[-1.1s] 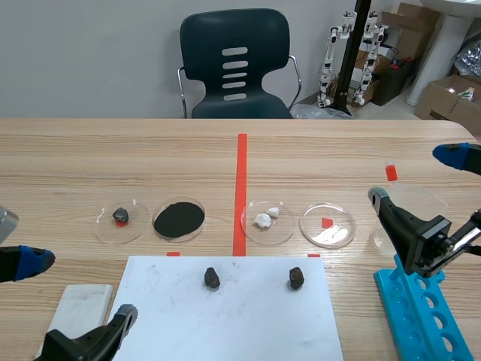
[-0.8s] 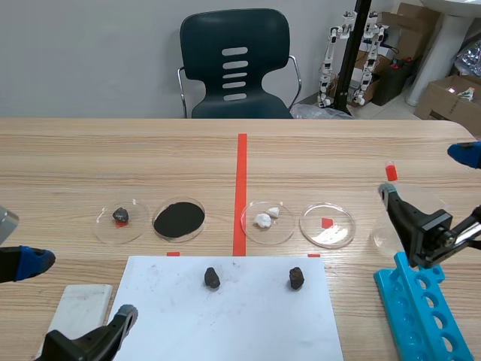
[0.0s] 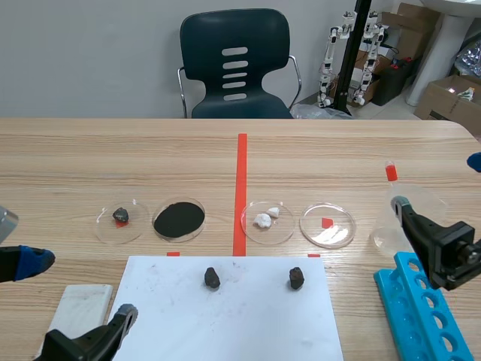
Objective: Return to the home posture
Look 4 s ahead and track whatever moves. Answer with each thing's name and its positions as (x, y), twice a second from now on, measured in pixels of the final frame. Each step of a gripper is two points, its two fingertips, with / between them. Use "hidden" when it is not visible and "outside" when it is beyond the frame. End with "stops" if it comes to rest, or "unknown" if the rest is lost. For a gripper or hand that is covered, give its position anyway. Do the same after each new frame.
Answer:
right gripper: (469, 160)/(398, 202) (452, 180)/(374, 238) (423, 254)/(353, 335) (424, 265)/(351, 345) stops

